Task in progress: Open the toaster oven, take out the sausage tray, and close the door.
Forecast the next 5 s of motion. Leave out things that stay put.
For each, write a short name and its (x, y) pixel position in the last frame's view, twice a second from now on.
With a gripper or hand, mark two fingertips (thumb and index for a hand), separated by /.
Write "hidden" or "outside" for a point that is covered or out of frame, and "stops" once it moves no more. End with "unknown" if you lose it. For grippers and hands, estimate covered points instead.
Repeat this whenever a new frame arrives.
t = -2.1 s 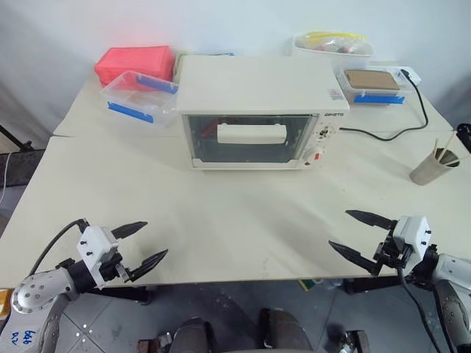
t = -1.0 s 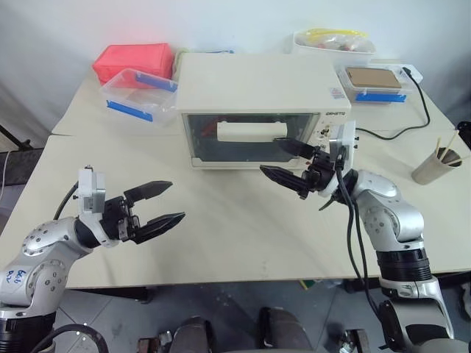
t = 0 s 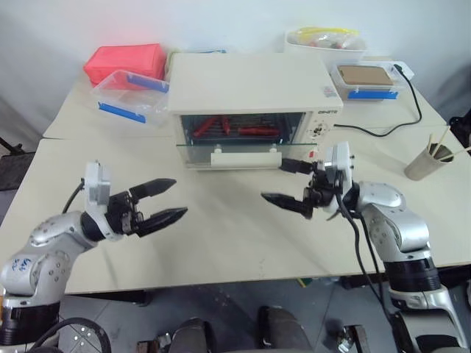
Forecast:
glass oven door with white handle: (245, 153) (246, 150) (242, 136) (240, 137) (241, 139) (243, 163) (243, 168) (248, 183) (243, 193) (240, 193) (234, 193)
metal sausage tray: (237, 121) (239, 121) (236, 121) (234, 120) (235, 120) (235, 120) (236, 120) (241, 119) (238, 120) (235, 118) (226, 118)
red sausage: (205, 126) (207, 126) (203, 126) (202, 126) (203, 125) (203, 125) (204, 124) (210, 124) (207, 124) (204, 123) (195, 124)
red sausage: (224, 123) (227, 123) (223, 122) (222, 122) (223, 122) (223, 122) (224, 121) (230, 121) (226, 121) (223, 120) (215, 120)
red sausage: (258, 131) hidden hidden hidden (257, 129) (257, 129) (258, 129) (263, 129) (259, 129) (256, 129) (248, 126)
left gripper: (177, 181)/(188, 209) (179, 148)/(184, 158) (184, 161)/(188, 168) (175, 176)/(181, 189) (170, 184)/(180, 204) (162, 157)/(171, 172) (183, 143)/(185, 146) (206, 170)/(208, 173) (200, 192)/(205, 199) (185, 189)/(199, 210) (183, 190)/(197, 210)
right gripper: (272, 162)/(261, 194) (272, 186)/(266, 222) (277, 170)/(267, 204) (277, 153)/(264, 186) (272, 143)/(257, 176) (271, 173)/(259, 214) (276, 182)/(265, 222) (308, 197)/(293, 233) (325, 150)/(299, 183) (253, 123)/(239, 155) (235, 124)/(235, 141)

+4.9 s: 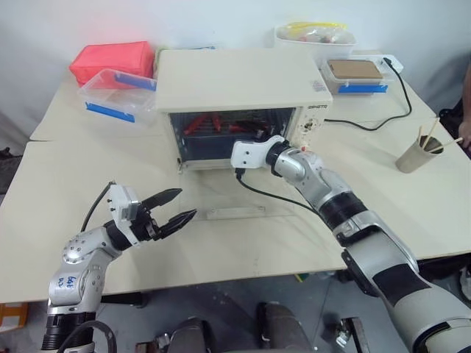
glass oven door with white handle: (235, 193) (231, 193) (228, 195) (225, 196) (229, 193) (238, 191) stops
metal sausage tray: (227, 118) (223, 118) (220, 122) (217, 125) (227, 143) (244, 170) (240, 176) (227, 177) (222, 179) (205, 192) (174, 202)
red sausage: (196, 124) (191, 124) (189, 127) (187, 130) (194, 151) (208, 183) (202, 189) (190, 194) (191, 198) (181, 212) (159, 224)
red sausage: (216, 120) (212, 118) (209, 121) (206, 123) (212, 144) (227, 173) (223, 178) (211, 181) (221, 180) (206, 192) (176, 200)
red sausage: (247, 128) (249, 118) (244, 121) (238, 124) (246, 147) (261, 171) (257, 176) (244, 176) (244, 177) (231, 186) (202, 189)
left gripper: (183, 190)/(197, 210) (184, 190)/(198, 210) (186, 158)/(199, 178) (188, 126)/(201, 147) (190, 132)/(200, 151) (173, 136)/(183, 150) (171, 175)/(169, 186) (180, 168)/(176, 184) (190, 181)/(188, 185) (176, 196)/(174, 200) (148, 211)/(147, 216)
right gripper: (235, 123)/(234, 142) (236, 129)/(237, 136) (234, 132)/(235, 137) (232, 135)/(233, 138) (239, 163)/(240, 166) (258, 188)/(261, 193) (255, 193)/(258, 199) (245, 193)/(248, 199) (241, 195)/(245, 200) (249, 194)/(248, 215) (269, 199)/(268, 215)
human hand: (459, 137)/(464, 146) (454, 135)/(458, 144) (452, 133)/(456, 142) (449, 131)/(453, 140) (454, 134)/(458, 143) (467, 138)/(470, 146) outside outside outside outside outside

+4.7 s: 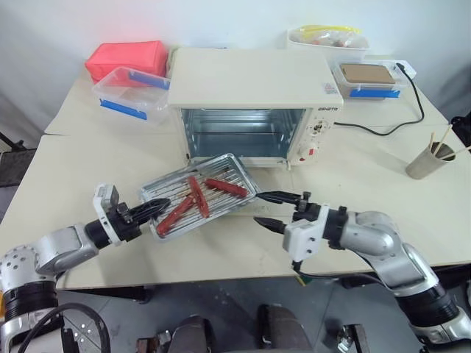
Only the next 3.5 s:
glass oven door with white handle: (241, 191) (240, 191) (238, 191) (245, 172) (252, 152) (261, 137) (263, 137) (265, 138)
metal sausage tray: (199, 197) (157, 205) (121, 209) (153, 213) (186, 216) (224, 218) (240, 219) (257, 220)
red sausage: (175, 215) (149, 229) (126, 238) (149, 241) (173, 244) (197, 243) (218, 232) (239, 221)
red sausage: (199, 196) (162, 203) (129, 207) (158, 211) (187, 215) (219, 218) (243, 220) (266, 221)
red sausage: (226, 188) (186, 190) (152, 189) (183, 199) (214, 208) (249, 218) (268, 218) (286, 217)
left gripper: (170, 201)/(169, 205) (134, 218)/(133, 223) (104, 232)/(104, 237) (131, 229)/(131, 234) (159, 227)/(157, 232) (191, 221)/(188, 226) (210, 213)/(206, 217) (229, 205)/(225, 208)
right gripper: (255, 195)/(253, 218) (279, 202)/(278, 214) (294, 207)/(295, 211) (310, 213)/(309, 231) (327, 219)/(322, 250) (345, 229)/(337, 272) (351, 230)/(339, 273) (357, 231)/(342, 273)

